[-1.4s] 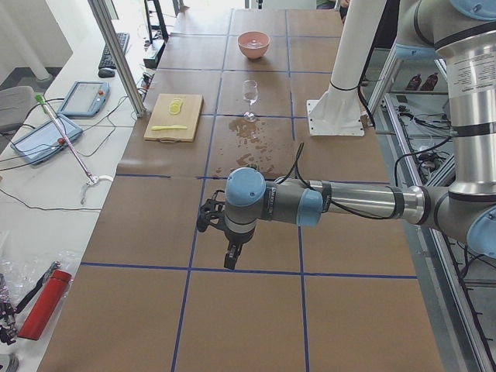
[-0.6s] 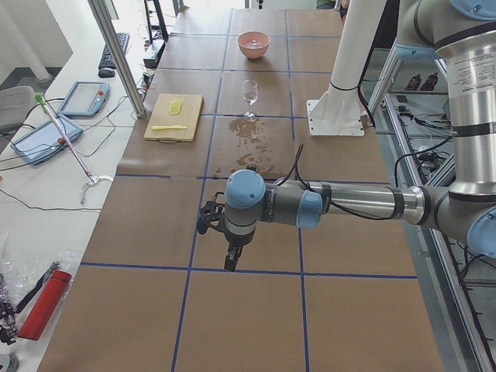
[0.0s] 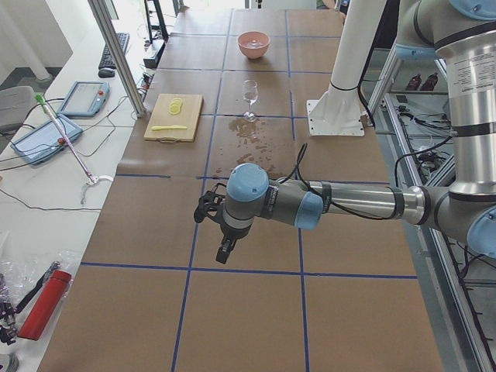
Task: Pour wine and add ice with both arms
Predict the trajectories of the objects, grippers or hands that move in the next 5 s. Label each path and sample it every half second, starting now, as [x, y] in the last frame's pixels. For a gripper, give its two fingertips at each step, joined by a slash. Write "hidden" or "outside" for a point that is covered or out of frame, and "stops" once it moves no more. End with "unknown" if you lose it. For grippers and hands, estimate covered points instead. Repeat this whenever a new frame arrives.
robot's left gripper: [224, 259]/[236, 234] [208, 245]/[225, 224] [196, 233]/[217, 215] [197, 215]/[220, 200] [204, 186]/[225, 171] [207, 166]/[224, 151] [216, 166]/[228, 150] [227, 166]/[236, 150] [239, 169]/[246, 153] [244, 173]/[250, 157] [245, 178]/[251, 162]
robot's right gripper: [259, 10]/[257, 4] [252, 7]/[249, 1] [248, 6]/outside stops

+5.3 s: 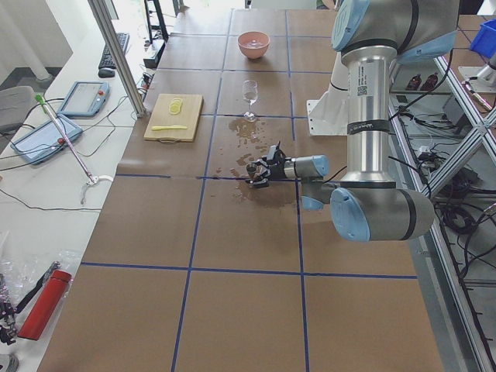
steel jigger: [252, 177] [252, 177] [252, 177] [252, 177] [252, 177] [252, 177] [252, 177] [252, 177] [251, 176] [251, 176] [252, 166]
robot's left gripper: [246, 181]/[252, 165] [246, 182]/[252, 167] [245, 180]/[248, 171] stops

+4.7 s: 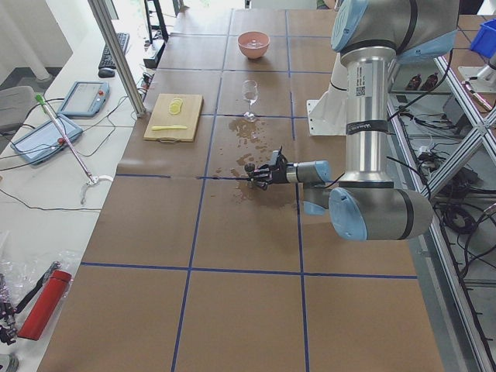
steel jigger: [250, 176] [254, 158] [258, 141] [260, 124] [252, 111] [248, 101] [250, 95] [252, 90] stops
robot's left gripper: [247, 178]/[248, 175] [246, 171]/[248, 168] [250, 148]/[253, 146] [256, 127]/[260, 125] [246, 113]/[251, 112] [241, 101]/[245, 100] [244, 91]/[249, 90] [251, 92]/[255, 91] [256, 95]/[260, 94] stops

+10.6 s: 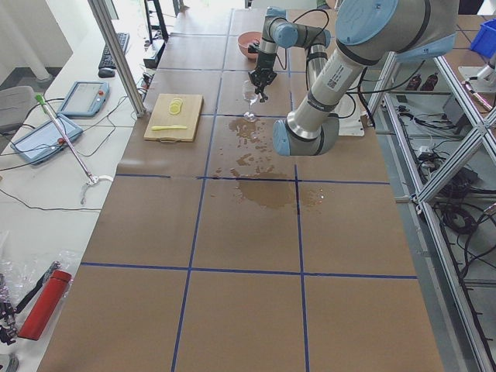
steel jigger: [260, 88] [260, 88] [259, 88] [257, 88] [257, 87] [258, 83] [258, 75] [256, 75] [254, 78] [248, 103] [242, 132]
robot's left gripper: [257, 95]/[261, 95] [257, 94]/[261, 94] [255, 94]/[258, 94] [254, 94]/[258, 94] [254, 93]/[258, 94] [255, 87]/[259, 87] [256, 76]/[260, 76] [252, 78]/[256, 78] [250, 85]/[254, 84] [241, 111]/[245, 110] [231, 141]/[234, 138]

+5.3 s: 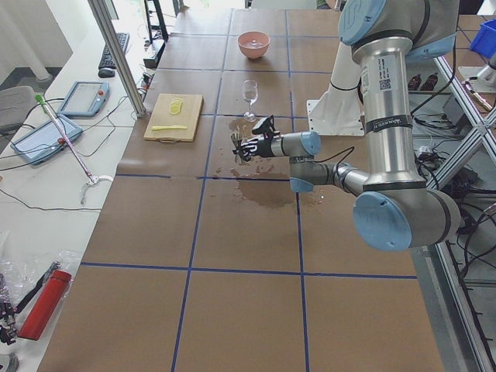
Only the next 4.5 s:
steel jigger: [238, 149] [245, 160] [251, 171] [252, 172] [254, 173] stops
robot's left gripper: [234, 152]/[237, 150] [243, 171]/[245, 168] [247, 176]/[249, 172] [249, 175]/[250, 172] [250, 177]/[251, 174] [251, 179]/[252, 175] [251, 183]/[256, 170] [250, 181]/[255, 165] [249, 177]/[254, 160] [248, 169]/[254, 153]

